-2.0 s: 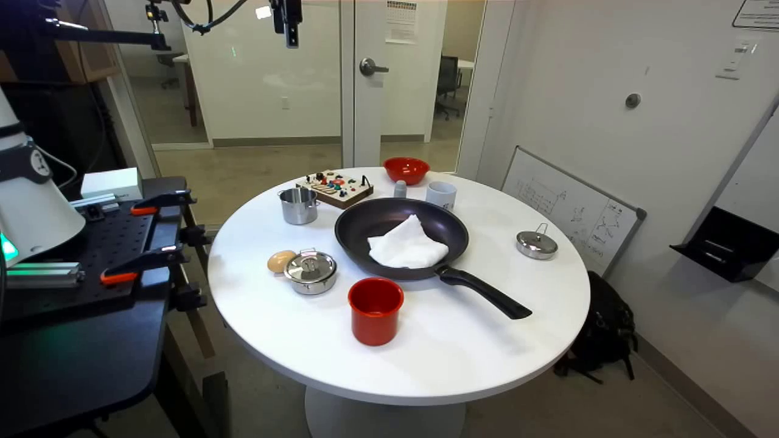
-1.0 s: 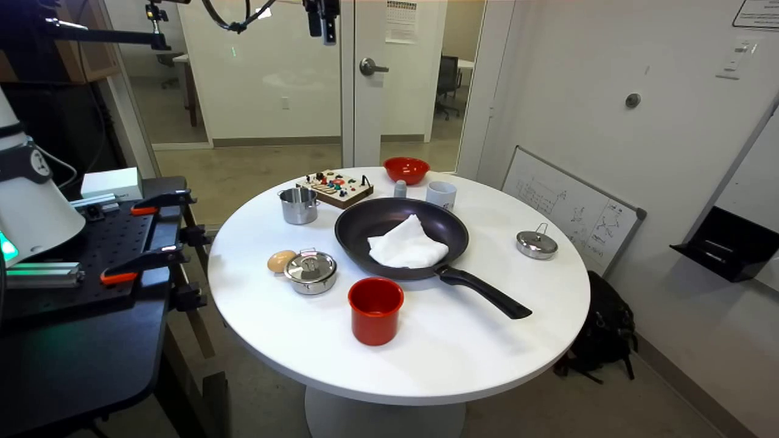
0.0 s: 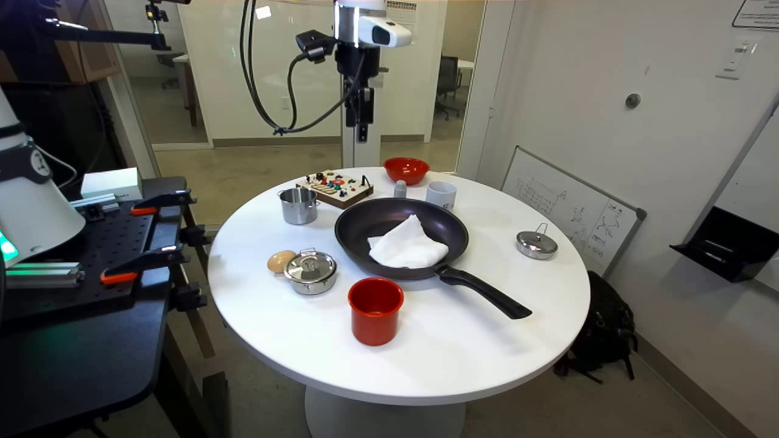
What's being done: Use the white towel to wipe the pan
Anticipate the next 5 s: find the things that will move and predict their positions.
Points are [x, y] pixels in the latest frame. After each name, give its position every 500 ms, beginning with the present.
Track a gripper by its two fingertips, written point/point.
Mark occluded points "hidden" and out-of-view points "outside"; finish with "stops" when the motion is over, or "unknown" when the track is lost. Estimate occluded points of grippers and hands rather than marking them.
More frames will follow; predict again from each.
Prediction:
gripper: [363, 142]/[352, 128] [373, 173]/[363, 157] [376, 181]/[366, 164] [386, 196]/[375, 179] [393, 213]/[382, 195] [398, 227]/[386, 207] [400, 237]/[386, 217] [399, 238]/[389, 224] [396, 236]/[394, 234] [395, 241]/[394, 239] [396, 244]/[395, 243]

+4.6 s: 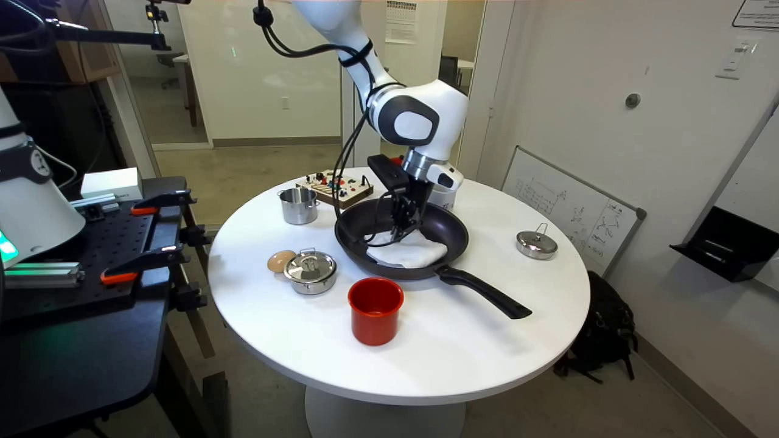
white towel: [405, 248] [408, 247] [416, 245] [408, 239] [400, 240] [394, 242] [390, 244] [396, 248] [410, 245] [413, 242] [409, 237]
gripper: [395, 242]/[394, 241] [397, 244]/[396, 243] [409, 234]/[408, 232] [399, 226]/[397, 225] [391, 232]/[389, 230] [387, 237]/[386, 236] [381, 246]/[380, 244] [385, 256]/[384, 254] [403, 248]/[402, 247] [409, 243]/[408, 242] [410, 233]/[409, 232]

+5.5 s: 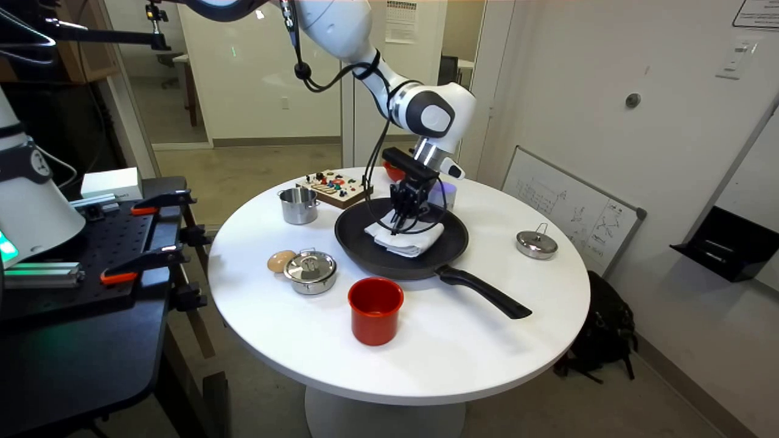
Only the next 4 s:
white towel: [404, 232] [400, 233] [389, 242] [386, 245] [397, 248] stops
gripper: [396, 230]/[395, 229] [391, 230]/[390, 229] [380, 241]/[379, 240] [377, 250]/[376, 248] [388, 255]/[387, 254] [392, 248]/[391, 246] [397, 239]/[396, 238] [401, 242]/[391, 233] [409, 243]/[387, 222]

